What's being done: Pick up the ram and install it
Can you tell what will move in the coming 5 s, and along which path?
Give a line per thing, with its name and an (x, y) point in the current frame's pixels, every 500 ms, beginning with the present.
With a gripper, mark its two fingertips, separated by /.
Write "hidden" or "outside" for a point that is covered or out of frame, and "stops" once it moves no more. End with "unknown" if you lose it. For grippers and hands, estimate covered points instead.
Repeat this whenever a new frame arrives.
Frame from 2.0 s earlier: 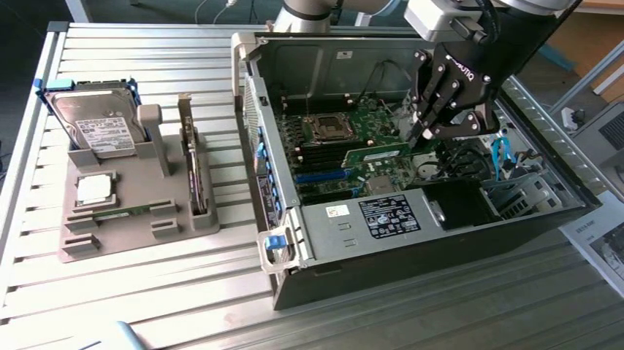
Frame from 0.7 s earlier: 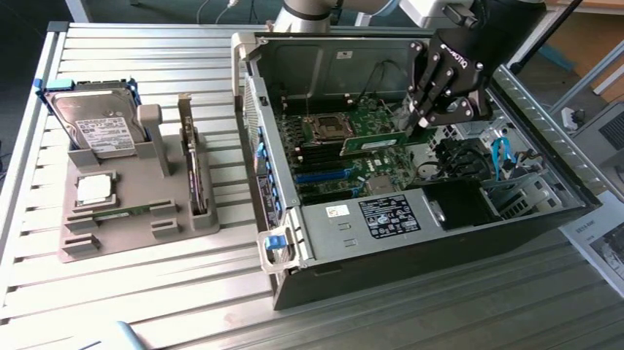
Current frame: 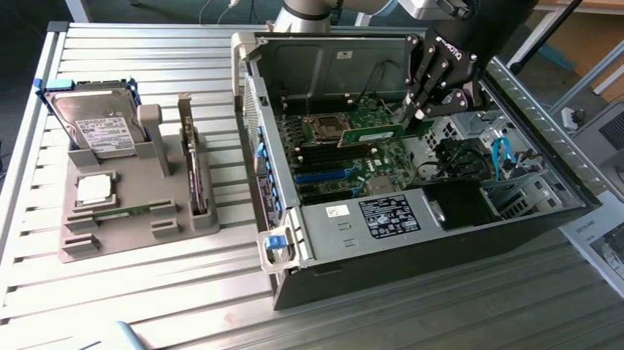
green RAM stick: (384, 132) (383, 127) (381, 122) (378, 116) (376, 110) (372, 105) (370, 103) (368, 100) (366, 98) stops
black two-finger gripper: (404, 126)/(406, 130) (402, 122)/(404, 126) (401, 118)/(403, 122) (398, 111)/(400, 115) (395, 106)/(397, 109) (392, 100)/(394, 104) (390, 98)/(392, 102) (387, 96)/(389, 99) (385, 93)/(387, 97) stops

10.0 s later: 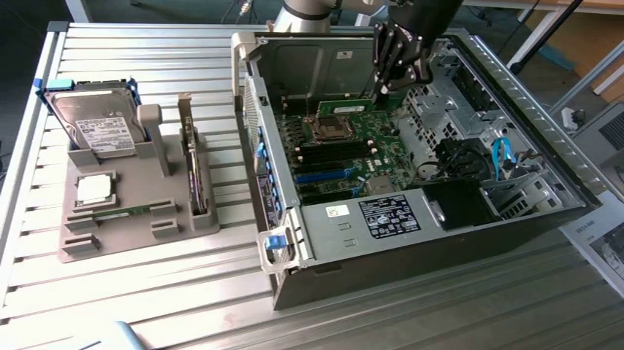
green RAM stick: (358, 106) (357, 107) (357, 109) (356, 111) (355, 114) (353, 117) (352, 121) (350, 124) (349, 127) (348, 130) (347, 132)
black two-finger gripper: (375, 103)/(377, 107) (375, 104)/(377, 108) (374, 106)/(376, 110) (373, 108)/(375, 112) (372, 111)/(374, 115) (370, 114)/(372, 118) (368, 118)/(370, 122) (367, 121)/(369, 125) (366, 124)/(368, 128) (364, 127)/(366, 131) (363, 129)/(365, 133)

